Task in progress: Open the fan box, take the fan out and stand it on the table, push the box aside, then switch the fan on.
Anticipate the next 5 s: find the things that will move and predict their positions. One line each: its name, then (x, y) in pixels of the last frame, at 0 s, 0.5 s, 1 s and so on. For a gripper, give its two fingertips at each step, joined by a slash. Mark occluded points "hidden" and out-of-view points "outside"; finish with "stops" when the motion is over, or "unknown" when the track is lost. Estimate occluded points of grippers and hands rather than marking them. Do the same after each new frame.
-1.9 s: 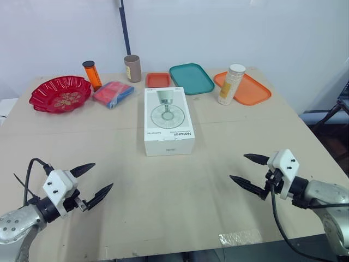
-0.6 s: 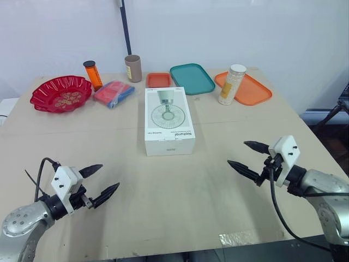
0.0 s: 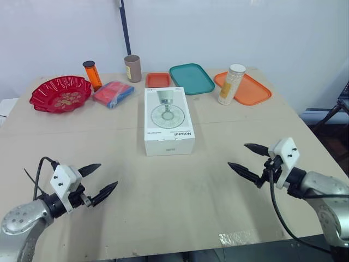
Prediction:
left gripper: (101, 164)/(118, 181) (113, 132)/(130, 150) (141, 125)/(148, 133) (159, 121)/(160, 123) (160, 121)/(161, 122) (160, 121)/(161, 122) (162, 121)/(162, 123) (163, 122)/(163, 123) (165, 123)/(165, 124) stops
right gripper: (244, 145)/(227, 163) (236, 132)/(219, 150) (225, 131)/(209, 150) (210, 128)/(195, 148) (189, 122)/(176, 144) (183, 123)/(170, 143) (181, 116)/(169, 137) (181, 112)/(168, 132) (182, 107)/(168, 127) (183, 113)/(170, 134) (184, 120)/(172, 141)

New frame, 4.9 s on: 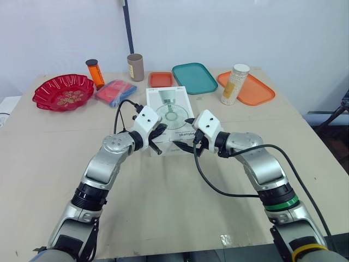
right gripper: (184, 121)/(172, 141) (184, 117)/(172, 139) (186, 114)/(173, 135) (187, 112)/(174, 133) (186, 116)/(173, 136) (185, 111)/(171, 131) (193, 119)/(182, 141) (194, 131)/(186, 154) (193, 144)/(187, 168) (200, 144)/(192, 166) (201, 142)/(191, 161)

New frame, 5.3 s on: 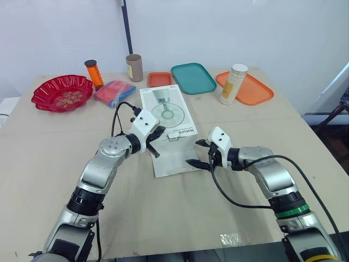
left gripper: (165, 127)/(166, 128) (165, 127)/(166, 128) (164, 126)/(164, 127) (146, 126)/(147, 128) (144, 125)/(145, 127) (142, 123)/(143, 126) (160, 118)/(161, 120) (162, 119)/(163, 121) (161, 121)/(162, 123) stops
right gripper: (195, 142)/(185, 160) (193, 144)/(184, 163) (194, 142)/(186, 164) (191, 138)/(184, 159) (186, 129)/(178, 148) (182, 120)/(171, 138) (182, 121)/(170, 139) (179, 131)/(171, 143) (174, 148)/(173, 151) (175, 148)/(174, 150) (187, 149)/(185, 151)

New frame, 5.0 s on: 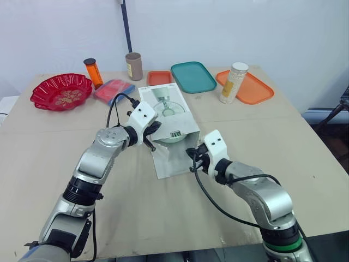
white fan box: (168, 121) (168, 121) (168, 121) (166, 121) (164, 121) stops
mint green desk fan: (168, 122) (168, 122) (168, 122) (166, 122) (164, 123) stops
left gripper: (161, 122)/(161, 124) (161, 122)/(161, 124) (160, 122)/(161, 124) (159, 122)/(160, 124) (158, 122)/(159, 124) (157, 122)/(158, 124) (156, 121)/(157, 122) (156, 120)/(157, 122) (170, 149)/(171, 151) (161, 148)/(162, 150) (146, 151)/(147, 153)
right gripper: (187, 149)/(185, 151) (200, 142)/(199, 144) (201, 134)/(200, 136) (199, 128)/(198, 130) (200, 122)/(199, 125) (196, 118)/(195, 120) (180, 119)/(179, 121) (178, 122)/(177, 124) (178, 123)/(177, 125) (176, 124)/(175, 126) (175, 124)/(174, 126)

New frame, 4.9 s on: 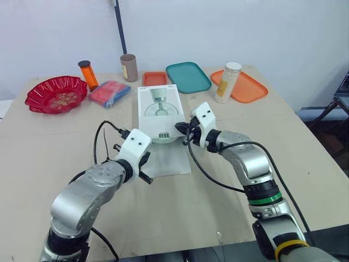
left gripper: (149, 152)/(151, 153) (134, 148)/(135, 150) (134, 135)/(135, 136) (137, 129)/(138, 130) (135, 138)/(136, 140) (128, 155)/(130, 157) (136, 167)/(137, 168) (145, 163)/(147, 164) (144, 161)/(154, 160) (144, 158)/(158, 155) (156, 150)/(162, 148)

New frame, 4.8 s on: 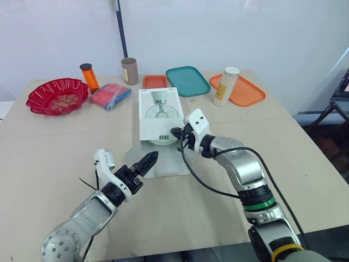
mint green desk fan: (161, 124) (162, 124) (161, 124) (161, 124) (161, 124) (161, 124) (160, 124) (160, 124) (160, 124) (159, 127) (157, 136)
left gripper: (152, 152)/(158, 151) (162, 146)/(168, 144) (156, 140)/(160, 135) (161, 142)/(164, 137) (161, 142)/(165, 136) (162, 142)/(165, 135) (162, 141)/(166, 134) (162, 141)/(165, 136) (161, 141)/(163, 136) (159, 144)/(160, 140) (157, 153)/(159, 150)

